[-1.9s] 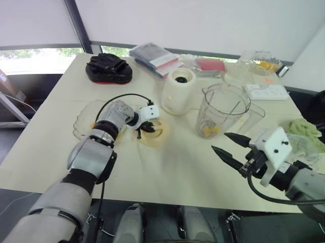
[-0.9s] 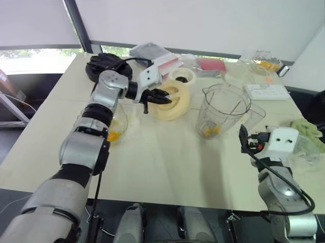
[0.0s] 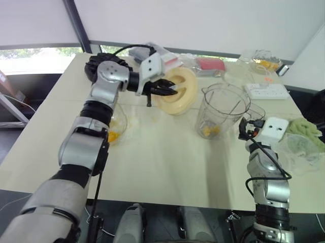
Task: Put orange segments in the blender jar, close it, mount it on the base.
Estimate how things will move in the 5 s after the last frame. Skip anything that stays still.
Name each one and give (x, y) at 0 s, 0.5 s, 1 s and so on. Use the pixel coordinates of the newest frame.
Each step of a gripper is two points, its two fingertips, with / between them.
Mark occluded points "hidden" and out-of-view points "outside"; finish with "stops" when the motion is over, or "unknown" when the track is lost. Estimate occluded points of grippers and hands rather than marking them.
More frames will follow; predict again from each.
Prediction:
yellow blender lid: (176, 91) (174, 90) (187, 70) (190, 69) (187, 68) (189, 77) (191, 95) (188, 103) (188, 113) (187, 112) (191, 114)
clear blender jar: (223, 111) (225, 111) (220, 104) (206, 110) (193, 117) (188, 122) (187, 124) (186, 125) (186, 125) (186, 125) (189, 126)
orange segments: (211, 131) (212, 132) (204, 127) (194, 131) (186, 138) (183, 142) (182, 143) (182, 144) (182, 144) (183, 144) (185, 145)
left gripper: (178, 93)/(175, 85) (176, 92)/(173, 84) (188, 72)/(186, 63) (191, 71)/(189, 61) (189, 70)/(188, 59) (192, 79)/(190, 69) (193, 97)/(193, 87) (190, 106)/(191, 96) (190, 115)/(192, 106) (189, 115)/(191, 106) (193, 116)/(195, 107)
right gripper: (243, 117)/(261, 117) (245, 116)/(254, 116) (240, 110)/(250, 111) (227, 112)/(236, 113) (215, 116)/(225, 116) (210, 120)/(220, 119) (209, 123)/(220, 122) (209, 124)/(219, 122) (210, 126)/(220, 123) (210, 124)/(220, 123) (212, 127)/(222, 126)

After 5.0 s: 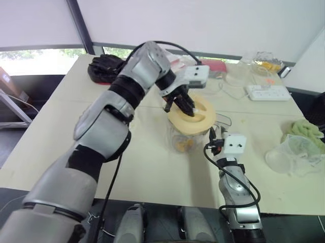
yellow blender lid: (191, 114) (194, 114) (190, 112) (189, 113) (188, 118) (198, 108) (222, 69) (244, 2) (212, 9) (185, 15) (188, 15)
clear blender jar: (189, 126) (192, 126) (189, 126) (189, 126) (188, 127) (198, 119) (219, 87) (230, 28) (204, 38) (183, 46) (185, 46)
orange segments: (185, 145) (187, 146) (185, 145) (185, 145) (184, 146) (194, 139) (211, 111) (214, 59) (194, 64) (178, 69) (181, 69)
left gripper: (193, 116)/(195, 107) (197, 115)/(197, 107) (195, 115)/(194, 104) (204, 87)/(201, 78) (219, 26)/(213, 26) (154, 63)/(143, 62) (151, 116)/(141, 106) (155, 131)/(144, 121) (152, 134)/(140, 125) (148, 136)/(136, 128) (149, 137)/(136, 128)
right gripper: (212, 127)/(222, 126) (214, 127)/(224, 125) (212, 125)/(223, 124) (212, 125)/(222, 124) (212, 128)/(221, 124) (223, 116)/(233, 114) (247, 81)/(259, 78) (265, 16)/(279, 12) (234, 26)/(247, 21) (209, 33)/(220, 28) (211, 35)/(221, 31)

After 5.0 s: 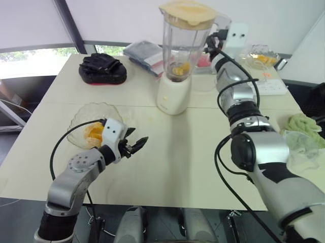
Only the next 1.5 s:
yellow blender lid: (188, 15) (185, 24) (180, 24) (184, 24)
clear blender jar: (185, 46) (183, 52) (179, 52) (183, 52)
orange segments: (181, 69) (181, 75) (177, 74) (181, 74)
left gripper: (149, 137)/(136, 128) (150, 136)/(138, 128) (153, 137)/(141, 128) (156, 133)/(144, 124)
right gripper: (211, 35)/(221, 31) (209, 41)/(219, 37) (198, 53)/(215, 47) (203, 103)/(219, 101)

